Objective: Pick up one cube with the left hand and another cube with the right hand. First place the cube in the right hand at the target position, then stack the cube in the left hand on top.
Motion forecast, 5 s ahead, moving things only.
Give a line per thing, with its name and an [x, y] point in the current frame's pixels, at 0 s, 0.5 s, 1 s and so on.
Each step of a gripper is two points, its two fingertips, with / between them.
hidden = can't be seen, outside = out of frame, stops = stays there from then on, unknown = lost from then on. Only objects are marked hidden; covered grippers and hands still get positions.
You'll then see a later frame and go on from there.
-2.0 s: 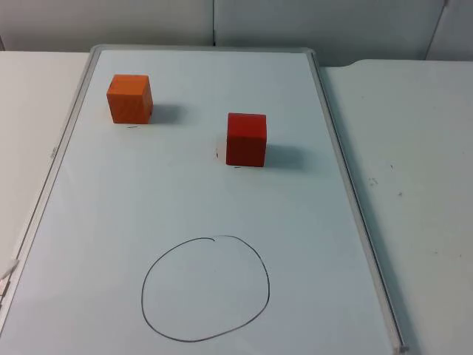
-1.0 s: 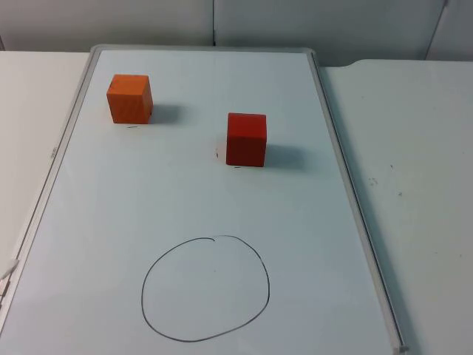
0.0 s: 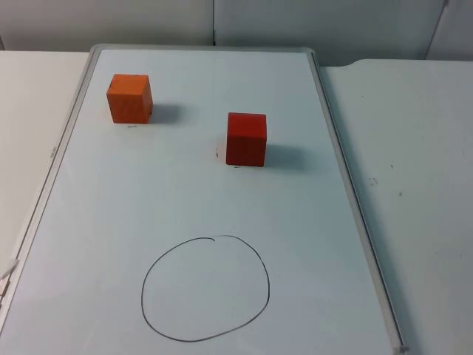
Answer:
robot's left gripper: outside [93, 45]/[152, 45] [108, 79]/[162, 78] [110, 93]/[163, 95] [117, 96]/[157, 97] [118, 69]/[149, 67] outside stops

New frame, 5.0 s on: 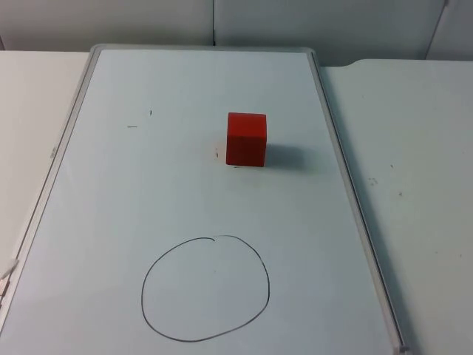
red cube: [246, 140] [246, 140] [246, 140] [248, 138] [254, 133] hidden [401, 42] [381, 198] [300, 250] [226, 275] [211, 275]
robot's right gripper: outside [217, 62]/[288, 68] [208, 133]/[270, 139] [227, 138]/[264, 141] [240, 61]/[277, 56] outside [413, 49]/[453, 33] [380, 199]/[416, 170] [280, 254]/[317, 228] [198, 296]/[232, 266] [179, 298]/[212, 269]

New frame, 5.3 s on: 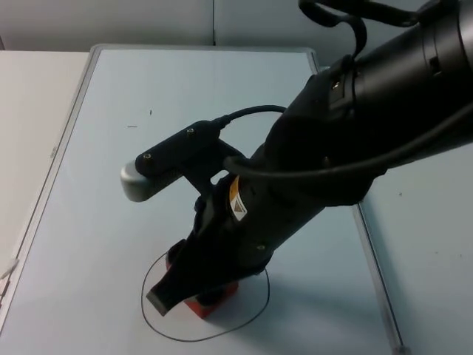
orange cube: hidden hidden hidden hidden hidden [84, 63] [144, 142] [205, 224] [207, 238] [212, 253] [218, 255]
red cube: [202, 276] [216, 283] stops
robot's left gripper: outside outside outside outside outside outside/[12, 1] [184, 151]/[222, 175] [202, 217]/[238, 241] [188, 230]/[225, 251] [224, 234]/[262, 259] [222, 236]/[261, 260]
robot's right gripper: [178, 295]/[212, 266] [165, 253]/[224, 212] outside outside stops

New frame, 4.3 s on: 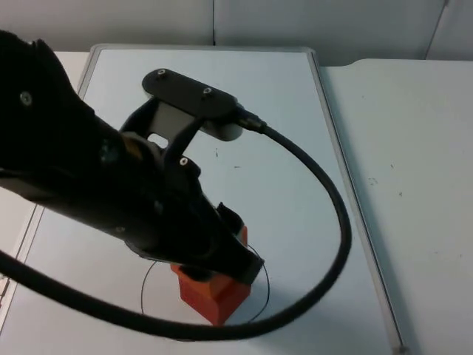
orange cube: [209, 252] [215, 254] [221, 256] stops
robot's left gripper: [203, 237]/[241, 260] [223, 233]/[262, 257] [221, 244]/[259, 268] [219, 243]/[261, 269] [223, 162]/[292, 204] outside outside outside stops

